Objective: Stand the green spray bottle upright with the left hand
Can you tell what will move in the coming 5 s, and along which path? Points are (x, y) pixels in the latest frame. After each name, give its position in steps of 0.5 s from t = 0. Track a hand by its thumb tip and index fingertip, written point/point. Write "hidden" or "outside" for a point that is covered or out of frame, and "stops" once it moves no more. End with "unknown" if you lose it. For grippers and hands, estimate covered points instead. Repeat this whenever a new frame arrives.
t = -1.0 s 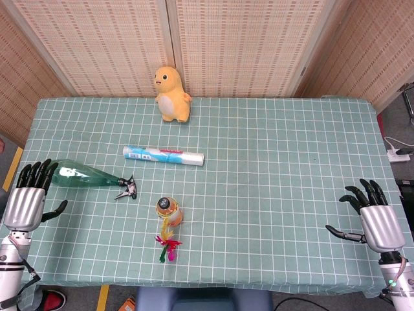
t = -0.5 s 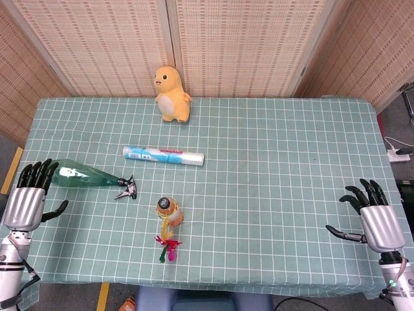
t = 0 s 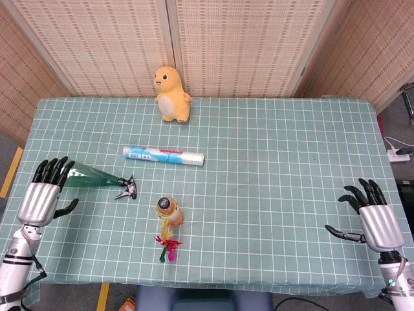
green spray bottle: (87, 176) (87, 176) (87, 176) (87, 176) (87, 176) (87, 176) (87, 176) (87, 176) (87, 176) (90, 172) (92, 159)
left robot hand: (78, 199)/(74, 161) (112, 192)/(124, 157) (117, 185)/(125, 150) (113, 186)/(122, 153) (108, 188)/(119, 154) (105, 187)/(116, 153) (105, 188)/(113, 154) (103, 189)/(109, 156) (102, 188)/(108, 156) (105, 182)/(110, 151) (104, 166)/(103, 139)

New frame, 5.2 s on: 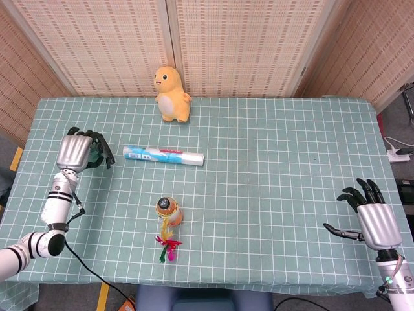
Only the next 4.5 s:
green spray bottle: (92, 152) (89, 150) (95, 148) (96, 145) (96, 147) (96, 147) stops
left robot hand: (102, 157)/(98, 133) (97, 152)/(84, 130) (99, 148)/(85, 128) (97, 141)/(82, 126) (98, 143)/(82, 125) (98, 147)/(81, 119) (94, 153)/(76, 122) (83, 162)/(65, 132) (67, 185)/(57, 158) (54, 211)/(54, 186)

